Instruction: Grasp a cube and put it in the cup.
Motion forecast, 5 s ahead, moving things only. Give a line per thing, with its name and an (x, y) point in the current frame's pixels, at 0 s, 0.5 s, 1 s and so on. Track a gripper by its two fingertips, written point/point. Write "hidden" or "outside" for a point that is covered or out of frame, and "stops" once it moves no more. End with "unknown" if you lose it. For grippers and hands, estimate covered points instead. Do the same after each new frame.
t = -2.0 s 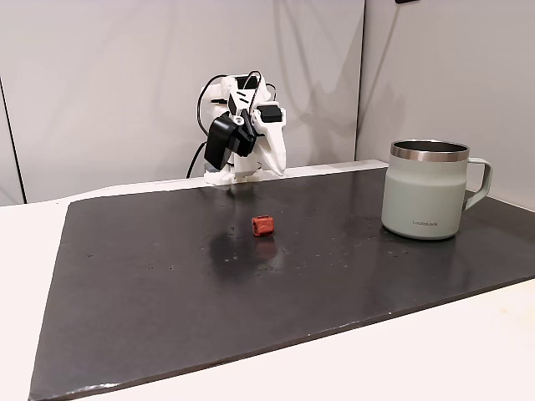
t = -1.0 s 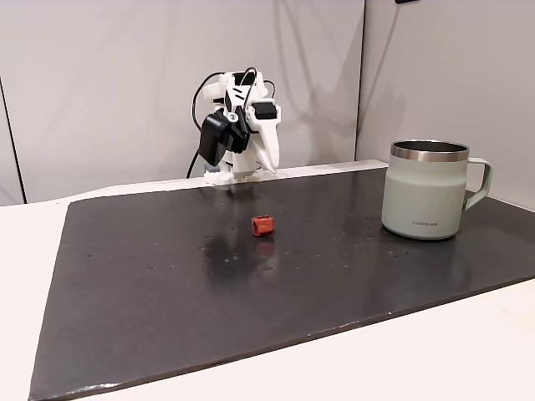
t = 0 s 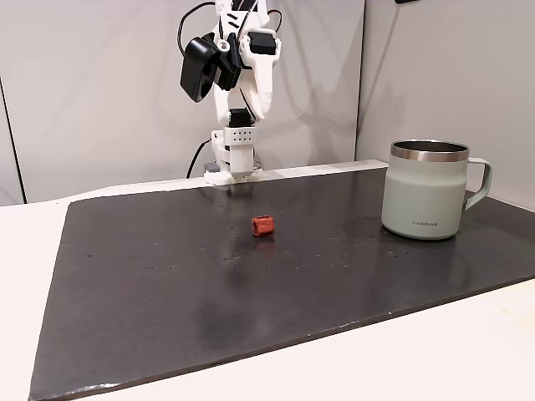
gripper: (265, 118)/(265, 118) (253, 140)/(253, 140) (256, 156)/(256, 156) (257, 166)/(258, 166) (257, 172)/(267, 176) (257, 189)/(269, 198) (257, 206)/(270, 219) (258, 218)/(270, 234) (259, 228)/(271, 244) (257, 230)/(264, 238) (256, 230)/(260, 236)

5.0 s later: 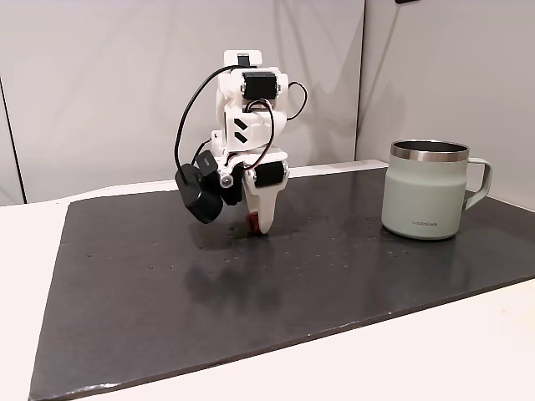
small red cube: (257, 222) (260, 210) (264, 166) (268, 123) (290, 104) (325, 101) (360, 99) (399, 104) (420, 118) (428, 125) (432, 125)
gripper: (256, 230)/(260, 236) (261, 217)/(265, 222) (266, 183)/(270, 185) (273, 135)/(279, 133) (280, 115)/(286, 111) (322, 105)/(329, 99) (362, 114)/(370, 107) (404, 111)/(413, 104) (421, 128)/(431, 122) (431, 132)/(442, 125) (432, 133)/(449, 122)

